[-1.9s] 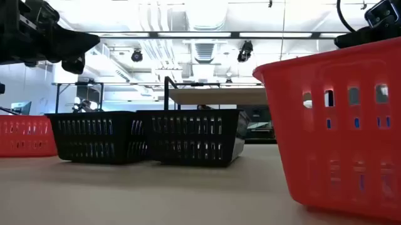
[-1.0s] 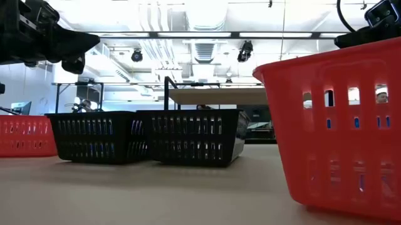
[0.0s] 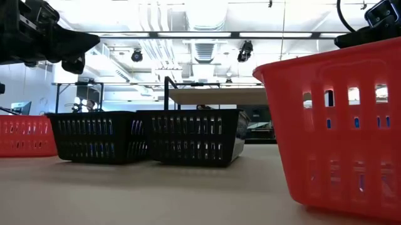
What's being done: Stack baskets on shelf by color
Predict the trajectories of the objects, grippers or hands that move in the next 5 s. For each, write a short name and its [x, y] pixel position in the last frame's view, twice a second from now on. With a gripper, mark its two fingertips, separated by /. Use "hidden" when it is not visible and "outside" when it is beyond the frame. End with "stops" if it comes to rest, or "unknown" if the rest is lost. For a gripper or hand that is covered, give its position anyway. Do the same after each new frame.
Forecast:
blue plastic basket: [367, 149] [367, 149] [367, 149] [367, 149] [358, 141] [316, 101] [273, 62] [235, 34] [216, 57] [196, 79] [196, 79]
robot's right gripper: [337, 50]/[337, 50] [337, 50]/[337, 50] [338, 42]/[338, 42] [318, 53]/[318, 53] [312, 67]/[310, 73] [362, 108]/[348, 111] [340, 120]/[340, 120] [218, 2]/[218, 2] [196, 58]/[196, 58] [191, 72]/[191, 72] [188, 37]/[189, 38]

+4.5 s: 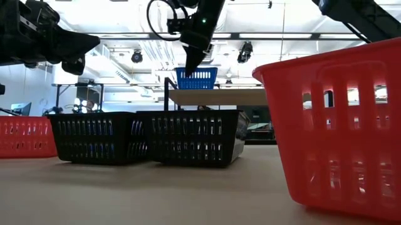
black plastic basket: [193, 137] [193, 137] [193, 137] [195, 129] [207, 88] [219, 48] [235, 44] [244, 59] [242, 76] stops
robot's right gripper: [191, 72]/[191, 72] [188, 37]/[189, 38] [178, 16]/[178, 21] [190, 65]/[193, 78] [197, 126]/[199, 127] [229, 48]/[229, 48] outside [246, 58]/[246, 58] [246, 67]/[246, 67] [246, 51]/[246, 52] [311, 35]/[308, 39]

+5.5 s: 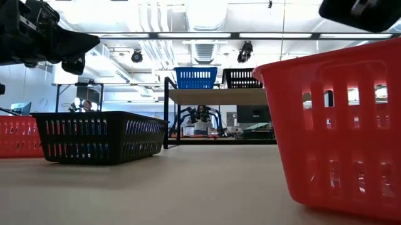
red plastic basket: [357, 128] [357, 130] [356, 132] [348, 95] [335, 33] [300, 12] [301, 43] [294, 76] [292, 77] stops
robot's right gripper: outside outside outside outside/[389, 117] [389, 15]/[389, 15] outside [311, 37]/[311, 37] [306, 68]/[306, 68] [302, 73]/[302, 73] [297, 54]/[294, 54] [319, 55]/[318, 56]

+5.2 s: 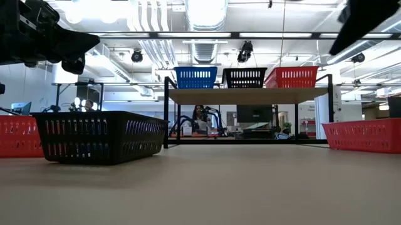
blue plastic basket: hidden hidden hidden hidden hidden hidden hidden [190, 18] [199, 45] [202, 55] [203, 65]
robot's right gripper: [335, 50]/[334, 51] outside outside outside outside outside outside [196, 17]/[196, 17] [205, 45]/[205, 45] [204, 46]/[204, 46] [206, 57]/[206, 57]

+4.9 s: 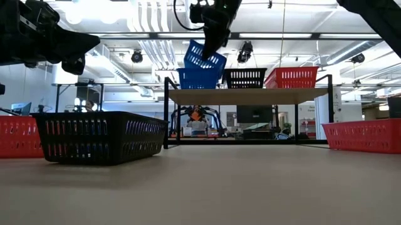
black plastic basket: [101, 137] [101, 137] [101, 137] [101, 137] [101, 137] [113, 122] [142, 82] [172, 42] [213, 22] [248, 38] [248, 58]
blue plastic basket: [204, 62] [200, 76] stops
robot's left gripper: [97, 42]/[97, 42] [97, 42]/[97, 42] [97, 42]/[97, 42] [97, 42]/[97, 42] [97, 42]/[97, 42] [97, 42]/[97, 42] [97, 42]/[97, 42] [98, 49]/[98, 49] [102, 67]/[102, 67] [106, 61]/[106, 61] [108, 62]/[108, 62]
robot's right gripper: [206, 56]/[206, 56] [206, 51]/[207, 53] [217, 13]/[216, 17] [280, 43]/[279, 43] [271, 60]/[271, 62] [138, 64]/[145, 72] [90, 121]/[102, 119] [134, 86]/[134, 86] outside [244, 36]/[244, 36] [251, 53]/[251, 53]

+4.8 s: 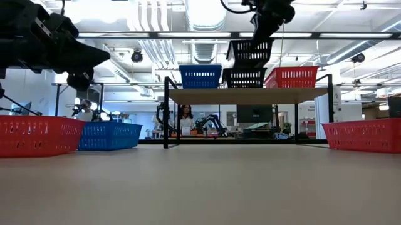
black plastic basket: [249, 55] [246, 64] [245, 74] stops
black plastic basket: hidden hidden hidden hidden hidden hidden hidden hidden [337, 83] [246, 25] [240, 51]
robot's right gripper: [251, 47]/[251, 47] [247, 53]/[247, 53] [242, 46]/[241, 46] [248, 32]/[248, 32] [286, 14]/[284, 16] outside outside outside outside [251, 14]/[251, 14] [249, 51]/[249, 51]

